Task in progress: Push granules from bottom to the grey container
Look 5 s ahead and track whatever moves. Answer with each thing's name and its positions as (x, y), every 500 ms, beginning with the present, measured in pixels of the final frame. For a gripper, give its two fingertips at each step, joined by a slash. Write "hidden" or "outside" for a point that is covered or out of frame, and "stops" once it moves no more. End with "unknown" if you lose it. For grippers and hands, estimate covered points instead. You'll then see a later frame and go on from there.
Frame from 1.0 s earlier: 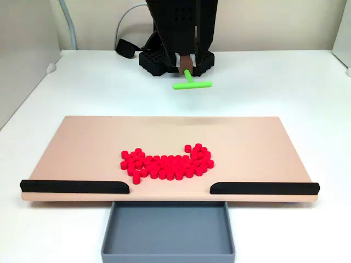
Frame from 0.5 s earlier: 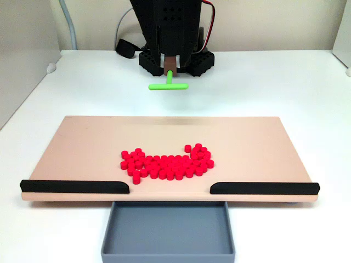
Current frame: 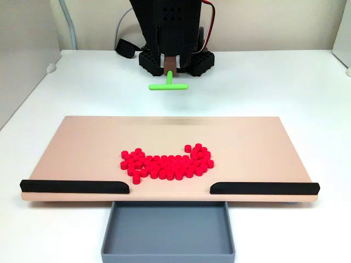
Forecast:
green T-shaped pusher with brown handle: (169, 75) (174, 75) (175, 75) (176, 76) (179, 83) (185, 104) (193, 117) (195, 124) (196, 129) (194, 130) (192, 130)
black robot gripper: (162, 66)/(178, 66) (166, 66)/(182, 66) (167, 66)/(183, 66) (168, 67)/(184, 67) (171, 74)/(187, 74) (178, 94)/(193, 94) (184, 106)/(200, 106) (186, 113)/(202, 113) (187, 118)/(203, 118) (185, 119)/(202, 119) (183, 119)/(200, 119)

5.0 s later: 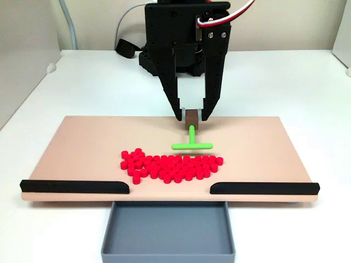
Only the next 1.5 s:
green T-shaped pusher with brown handle: (192, 130) (186, 106) (180, 82) (176, 67)
black robot gripper: (183, 119)/(200, 119) (177, 96)/(194, 96) (171, 73)/(188, 73) (168, 59)/(184, 59)

